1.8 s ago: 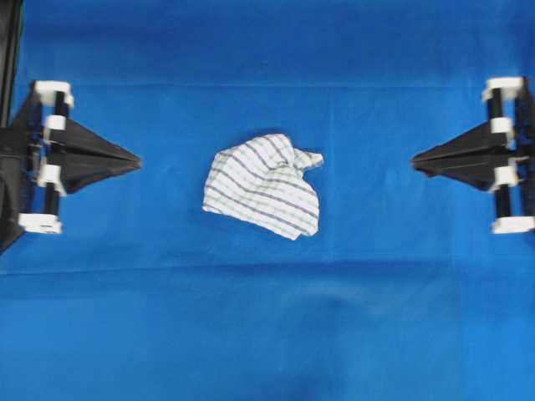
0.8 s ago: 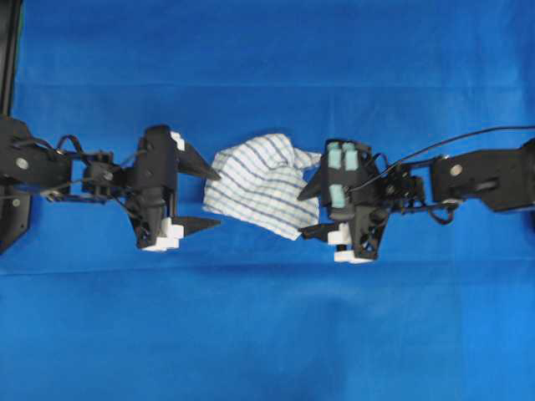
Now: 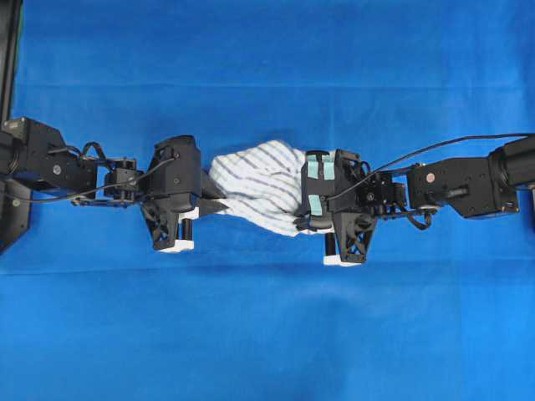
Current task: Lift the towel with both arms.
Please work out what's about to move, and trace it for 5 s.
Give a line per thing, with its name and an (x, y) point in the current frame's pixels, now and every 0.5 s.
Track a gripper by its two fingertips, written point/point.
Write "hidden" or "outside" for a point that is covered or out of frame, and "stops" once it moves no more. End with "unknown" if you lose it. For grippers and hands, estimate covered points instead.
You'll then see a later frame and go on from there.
white towel with blue stripes: (264, 186) (266, 185) (267, 175) (267, 147) (266, 154) (262, 199) stops
robot's left gripper: (230, 202)/(230, 207) (239, 192)/(239, 198) (225, 160)/(225, 167) (209, 131)/(208, 141) (205, 90)/(202, 148) (205, 91)/(200, 176) (234, 189)/(225, 256) (245, 225)/(236, 281) (239, 231)/(231, 284) (237, 246)/(233, 265) (239, 250)/(238, 254)
robot's right gripper: (297, 228)/(297, 211) (299, 218)/(298, 199) (310, 177)/(310, 153) (329, 134)/(329, 106) (328, 126)/(331, 64) (327, 135)/(333, 60) (309, 222)/(308, 162) (304, 248)/(302, 198) (304, 264)/(300, 217) (299, 239)/(299, 223) (299, 231)/(298, 215)

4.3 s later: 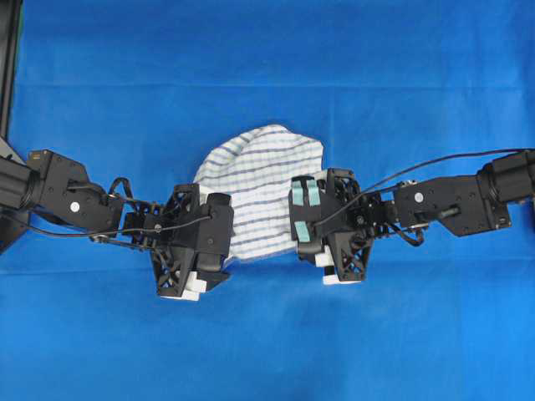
white towel with blue stripes: (262, 198) (264, 199) (265, 200) (259, 178) (244, 126) (259, 128) (288, 150) (306, 164) stops
robot's left gripper: (239, 233)/(231, 282) (233, 253)/(232, 257) (234, 224)/(233, 228) (215, 158)/(215, 163) (193, 89)/(193, 95) (197, 57)/(197, 85) (201, 22)/(201, 115) (238, 75)/(239, 152) (264, 152)/(262, 210) (266, 180)/(264, 231) (261, 181)/(260, 228)
robot's right gripper: (301, 259)/(298, 216) (300, 238)/(299, 223) (303, 202)/(303, 183) (315, 139)/(317, 115) (327, 84)/(330, 55) (330, 76)/(334, 47) (327, 85)/outside (329, 134)/(344, 63) (328, 204)/(339, 150) (317, 235)/(326, 187) (317, 240)/(326, 193)

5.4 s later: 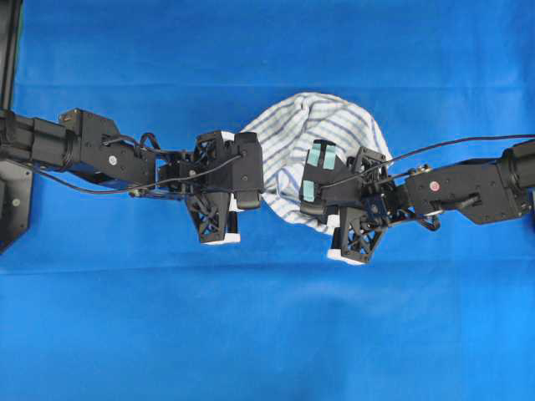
white towel with blue stripes: (307, 163) (306, 160) (283, 159) (279, 120) (275, 101) (272, 93) (286, 123) (306, 170) stops
robot's left gripper: (264, 199)/(264, 203) (260, 192)/(260, 197) (250, 168)/(250, 174) (219, 110)/(219, 117) (191, 74)/(191, 82) (189, 67)/(189, 81) (191, 24)/(191, 117) (251, 91)/(249, 169) (287, 141)/(285, 204) (291, 171)/(290, 223) (293, 184)/(292, 218)
robot's right gripper: (320, 224)/(323, 207) (315, 215)/(319, 196) (318, 168)/(324, 145) (325, 105)/(333, 75) (326, 69)/(334, 34) (324, 58)/(332, 23) (320, 79)/outside (327, 128)/(347, 56) (352, 179)/(368, 123) (366, 200)/(379, 153) (365, 194)/(375, 158)

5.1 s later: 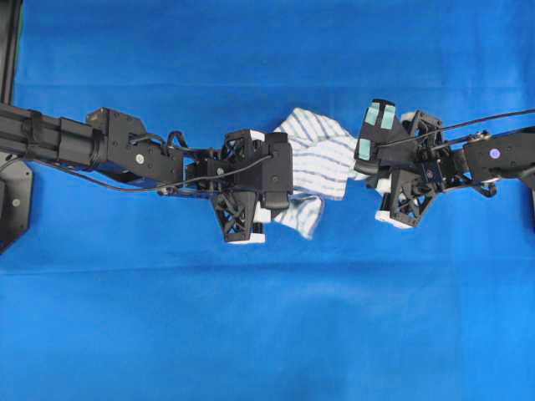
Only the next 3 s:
white towel with blue stripes: (308, 170) (299, 160) (290, 150) (284, 124) (281, 72) (274, 83) (273, 129)
robot's left gripper: (292, 189)/(292, 209) (286, 189)/(286, 193) (262, 163)/(262, 168) (235, 114)/(235, 120) (203, 74)/(203, 81) (197, 70)/(197, 77) (196, 26)/(195, 106)
robot's right gripper: (368, 187)/(374, 165) (360, 179)/(364, 165) (337, 124)/(344, 107) (329, 74)/(337, 52) (343, 9)/outside (345, 15)/outside (334, 55)/outside

